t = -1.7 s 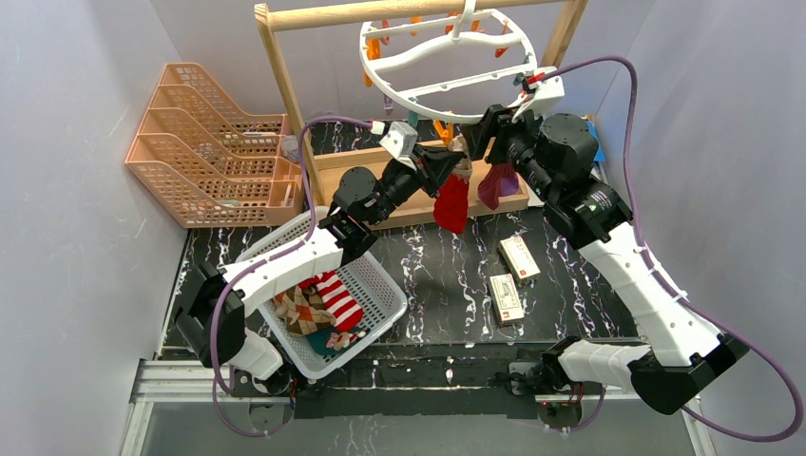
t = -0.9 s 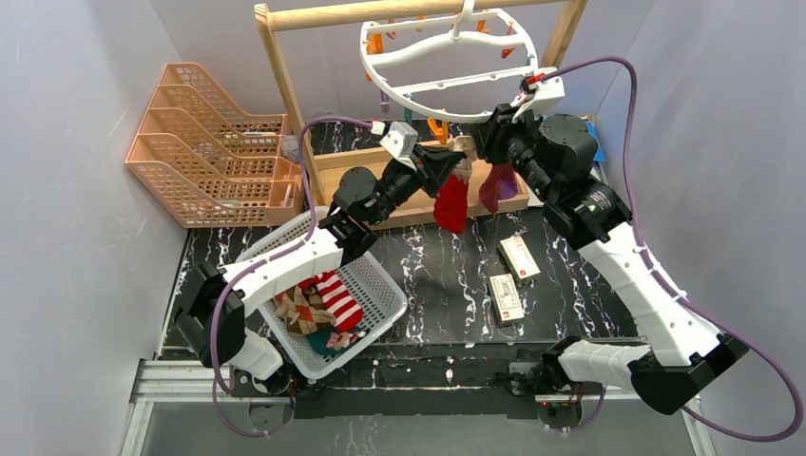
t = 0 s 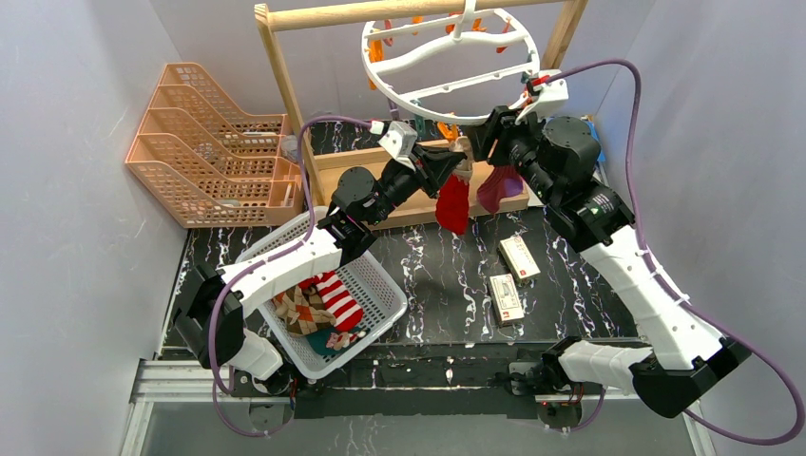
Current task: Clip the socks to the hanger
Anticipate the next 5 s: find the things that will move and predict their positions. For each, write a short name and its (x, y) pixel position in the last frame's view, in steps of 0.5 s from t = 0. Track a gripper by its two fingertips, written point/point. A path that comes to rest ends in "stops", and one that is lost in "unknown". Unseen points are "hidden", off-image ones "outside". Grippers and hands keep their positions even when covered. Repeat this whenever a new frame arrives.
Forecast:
red sock with beige cuff: (455, 194) (459, 197) (463, 198) (464, 199) (460, 197) (451, 191) (452, 184) (461, 178) (451, 189) (460, 180) (456, 185)
robot's left gripper: (461, 150)/(463, 151) (460, 149)/(468, 156) (461, 150)/(471, 159) (457, 149)/(474, 163) (444, 149)/(468, 171) (415, 158)/(446, 187) (278, 212)/(320, 216) (243, 246)/(287, 236) (212, 244)/(257, 231) stops
robot's right gripper: (468, 126)/(490, 124) (475, 128)/(503, 125) (480, 124)/(503, 123) (471, 133)/(496, 131) (471, 133)/(498, 132) (470, 141)/(496, 137) (428, 199)/(446, 188) (351, 276)/(367, 264) (301, 322)/(318, 300) (307, 303)/(310, 299) (319, 280)/(334, 267)

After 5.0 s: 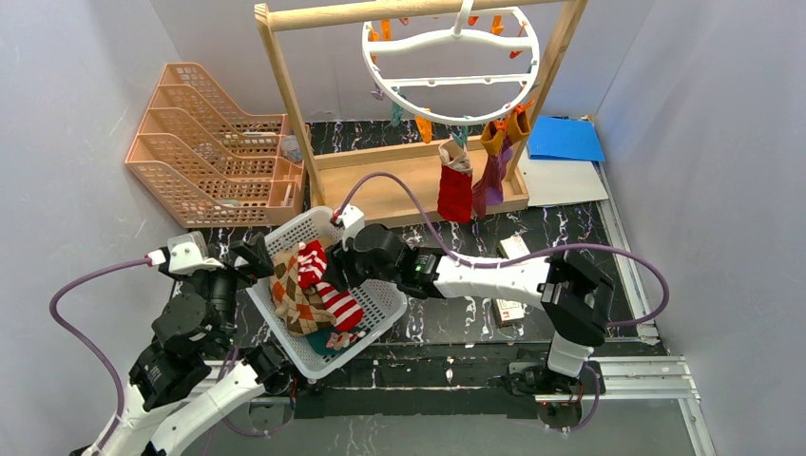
brown argyle sock: (296, 293) (304, 288) (313, 281) (309, 285) (304, 295) (310, 307) (316, 310) stops
robot's left gripper: (214, 243)/(260, 231) (216, 242)/(263, 231) (217, 244)/(263, 232) (219, 244)/(265, 233) (219, 244)/(265, 233) (221, 243)/(268, 232) (231, 239)/(278, 229) (236, 241)/(282, 232) (231, 242)/(277, 232) (228, 233)/(277, 225) (231, 226)/(281, 218)
robot's right gripper: (323, 277)/(337, 265) (291, 317)/(302, 305) (329, 284)/(329, 284) (322, 285)/(322, 285) (293, 306)/(307, 291) (320, 275)/(342, 260) (325, 281)/(347, 268) (329, 286)/(331, 284) (310, 282)/(310, 282) (320, 271)/(320, 271) (325, 296)/(334, 276)

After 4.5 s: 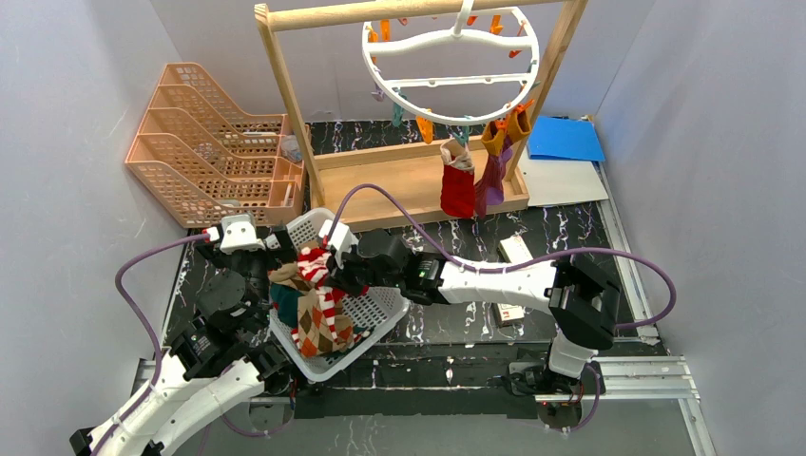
red and white striped sock: (326, 280) (336, 287) (344, 293) (344, 293) (340, 278) (346, 297) (349, 309) (349, 310) (349, 310) (356, 303) (373, 287)
robot's left gripper: (231, 226)/(281, 218) (228, 229)/(278, 221) (221, 236)/(269, 225) (218, 239)/(266, 228) (216, 237)/(264, 226) (226, 235)/(270, 224) (227, 244)/(270, 233) (223, 247)/(266, 236) (219, 251)/(261, 239) (214, 250)/(257, 238) (260, 203)/(306, 207)
robot's right gripper: (324, 279)/(324, 279) (306, 271)/(321, 250) (310, 288)/(325, 271) (311, 285)/(318, 278) (323, 267)/(323, 267) (340, 272)/(340, 272) (326, 312)/(330, 302) (322, 318)/(326, 298) (325, 315)/(326, 306) (326, 281)/(326, 281) (375, 236)/(375, 236)

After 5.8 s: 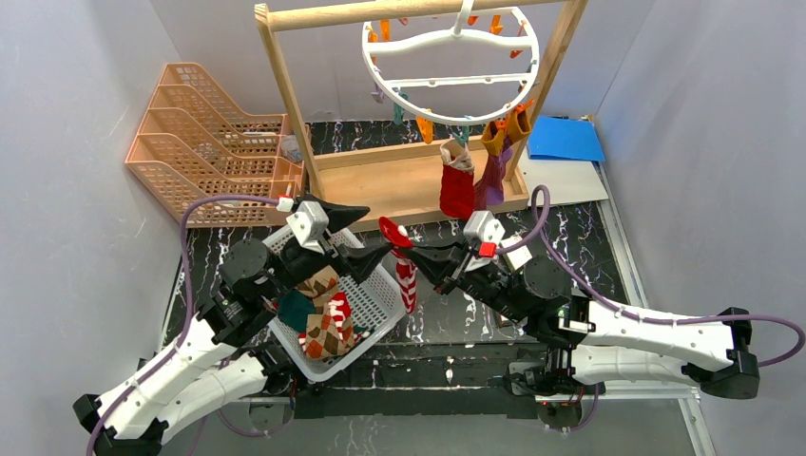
red and white striped sock: (402, 261) (403, 258) (401, 263) (401, 268) (400, 268) (397, 269) (392, 267) (387, 264) (385, 262) stops
robot's left gripper: (371, 209)/(394, 240) (372, 209)/(394, 242) (370, 207)/(395, 246) (381, 221)/(394, 249) (382, 228)/(388, 240) (383, 233)/(385, 236) (382, 235)/(383, 238) stops
robot's right gripper: (400, 243)/(400, 243) (400, 242)/(400, 242) (398, 246)/(398, 246) (394, 252)/(394, 252) (396, 249)/(396, 249) (394, 254)/(397, 249) (384, 241)/(406, 217) (386, 220)/(409, 209) (386, 226)/(409, 215) (386, 232)/(404, 223) (386, 239)/(387, 238)

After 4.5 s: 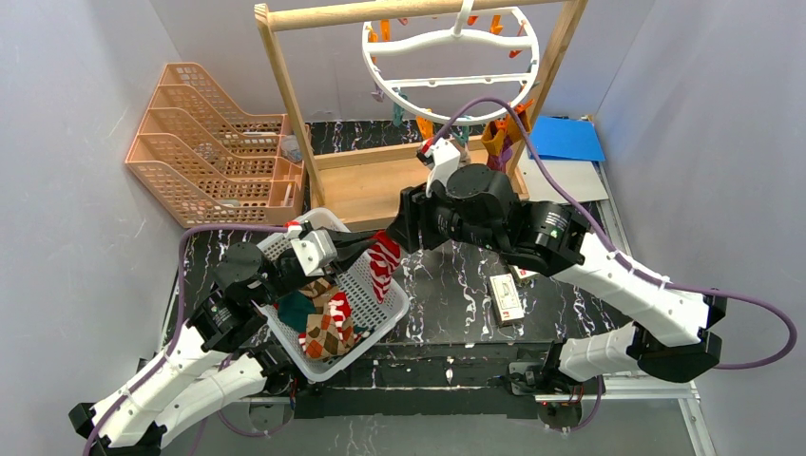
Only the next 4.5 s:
red and white striped sock: (383, 262) (383, 257) (383, 252) (383, 247) (383, 249) (384, 252) (384, 253) (383, 246) (378, 228) (371, 215)
robot's left gripper: (377, 234)/(379, 237) (376, 233)/(378, 236) (364, 222)/(379, 248) (370, 224)/(382, 244) (369, 219)/(381, 238) (370, 221)/(381, 238) (374, 228)/(377, 232) (374, 228)/(375, 230) (374, 220)/(376, 223) (368, 190)/(370, 192)
robot's right gripper: (386, 230)/(405, 220) (384, 240)/(389, 236) (391, 228)/(391, 228) (388, 226)/(388, 226) (384, 229)/(384, 229) (381, 231)/(381, 231) (383, 226)/(383, 226) (396, 220)/(396, 220) (401, 209)/(422, 198) (410, 143)/(434, 136)

